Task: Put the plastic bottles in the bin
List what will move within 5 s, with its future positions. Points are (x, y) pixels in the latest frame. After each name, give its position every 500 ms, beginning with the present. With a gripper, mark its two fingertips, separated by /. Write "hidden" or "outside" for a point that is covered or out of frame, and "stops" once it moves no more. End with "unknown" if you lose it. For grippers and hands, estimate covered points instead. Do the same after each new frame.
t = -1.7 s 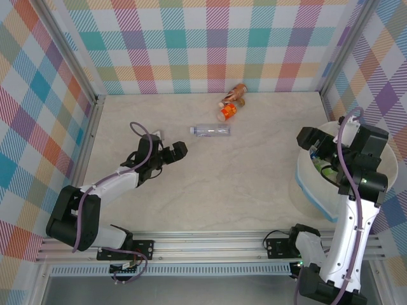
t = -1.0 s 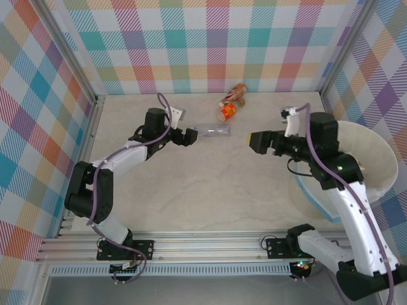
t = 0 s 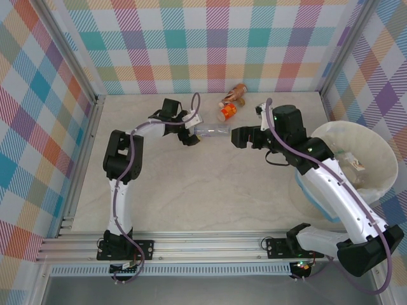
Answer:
clear plastic bottle: (211, 130) (212, 133) (212, 135) (210, 136) (208, 137) (210, 138) (215, 138) (224, 137) (254, 138) (284, 138) (316, 151)
left gripper: (200, 139)/(196, 127) (203, 142)/(198, 131) (206, 146)/(201, 134) (207, 148)/(199, 137) (209, 151)/(196, 140) (212, 152)/(197, 142) (215, 152)/(200, 140) (216, 154)/(199, 137) (208, 149)/(189, 138) (199, 145)/(179, 138) (199, 144)/(177, 139)
right gripper: (233, 133)/(253, 130) (234, 132)/(253, 129) (235, 132)/(254, 129) (228, 128)/(246, 129) (221, 123)/(238, 128) (213, 121)/(229, 132) (209, 125)/(224, 136) (218, 124)/(232, 136) (249, 123)/(264, 134) (280, 122)/(296, 132) (315, 130)/(329, 142)

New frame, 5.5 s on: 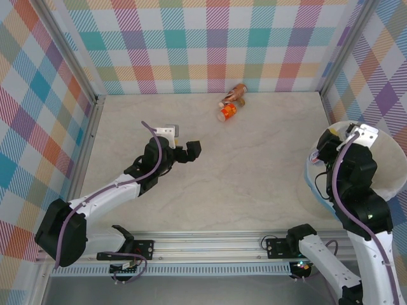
clear plastic bottle: (328, 149) (324, 141) (334, 146) (339, 147) (335, 143) stops
brown coffee bottle: (234, 95) (234, 95) (234, 95) (234, 95) (234, 95) (234, 95) (234, 95) (234, 95) (234, 95) (234, 94) (226, 92)
left gripper: (199, 144)/(177, 139) (198, 144)/(177, 139) (199, 145)/(178, 139) (199, 146)/(179, 139) (199, 147)/(178, 140) (198, 147)/(177, 140) (197, 147)/(177, 140) (193, 146)/(174, 141) (187, 142)/(168, 140) (184, 144)/(165, 142) (181, 145)/(162, 143)
right gripper: (331, 130)/(342, 142) (325, 121)/(338, 133) (337, 131)/(345, 145) (347, 138)/(356, 154) (337, 129)/(352, 137) (315, 123)/(332, 122) (284, 114)/(301, 111) (238, 111)/(255, 106) (219, 112)/(235, 108) (214, 108)/(235, 108) (217, 110)/(235, 109)

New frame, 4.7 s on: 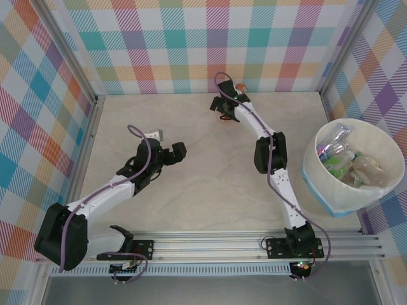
orange-label bottle: (229, 109) (228, 107) (248, 100) (317, 121) (346, 136) (343, 145) (341, 151) (343, 150) stops
brown coffee bottle: (233, 94) (223, 90) (222, 90) (222, 90) (222, 90) (222, 90) (222, 90) (222, 90) (216, 90) (205, 91) (193, 91)
left gripper: (182, 144)/(163, 142) (180, 145)/(161, 144) (180, 145)/(161, 143) (180, 143)/(161, 142) (184, 135)/(165, 134) (191, 122)/(174, 119) (195, 111)/(179, 107) (193, 107)/(178, 103) (191, 105)/(177, 101) (188, 104)/(175, 99) (186, 103)/(174, 97)
right gripper: (213, 107)/(235, 107) (220, 112)/(235, 110) (237, 108)/(255, 106) (301, 126)/(322, 129) (303, 125)/(324, 127) (254, 108)/(269, 105) (222, 96)/(233, 89) (226, 93)/(236, 86) (220, 93)/(232, 85) (208, 95)/(223, 86) (196, 97)/(214, 88)

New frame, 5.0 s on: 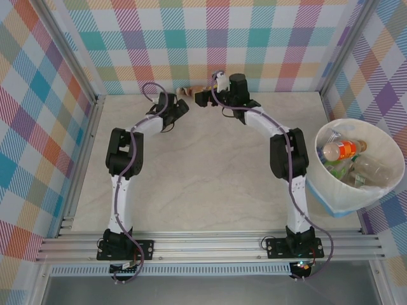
brown coffee bottle: (193, 91) (193, 91) (193, 93) (193, 92) (185, 97) (179, 99) (172, 101) (191, 98) (250, 85) (296, 117) (275, 132)
left gripper: (186, 103)/(174, 97) (171, 95)/(158, 90) (182, 83)/(168, 81) (183, 84)/(170, 82) (183, 85)/(169, 84) (180, 92)/(167, 90) (177, 100)/(165, 97) (195, 102)/(184, 96) (247, 98)/(237, 86) (287, 129)/(275, 115) (264, 146)/(252, 127)
right gripper: (196, 97)/(214, 88) (198, 97)/(211, 88) (200, 94)/(213, 88) (196, 96)/(208, 89) (177, 103)/(193, 95) (188, 105)/(205, 97) (201, 106)/(220, 98) (234, 115)/(258, 111) (297, 138)/(325, 143) (307, 146)/(337, 153) (279, 110)/(294, 130)

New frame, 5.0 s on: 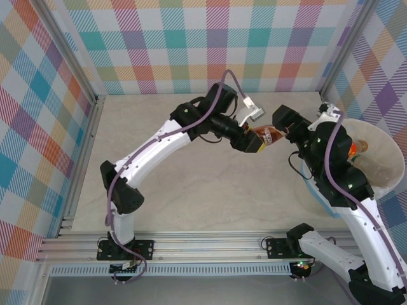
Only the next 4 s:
brown coffee bottle: (275, 132) (277, 127) hidden hidden hidden (353, 170) (354, 170) (356, 171) (362, 172)
left gripper: (264, 146)/(252, 128) (266, 142)/(252, 121) (244, 132)/(227, 117) (219, 123)/(199, 116) (198, 117)/(176, 115) (167, 127)/(148, 126) (137, 147)/(123, 147) (149, 150)/(135, 150) (151, 153)/(136, 152)
right gripper: (280, 110)/(294, 130) (273, 109)/(286, 132) (341, 124)/(350, 146) (380, 141)/(376, 153) (380, 153)/(358, 152) (330, 156)/(317, 150) (247, 157)/(261, 149) (259, 159)/(273, 152) (264, 156)/(279, 152)

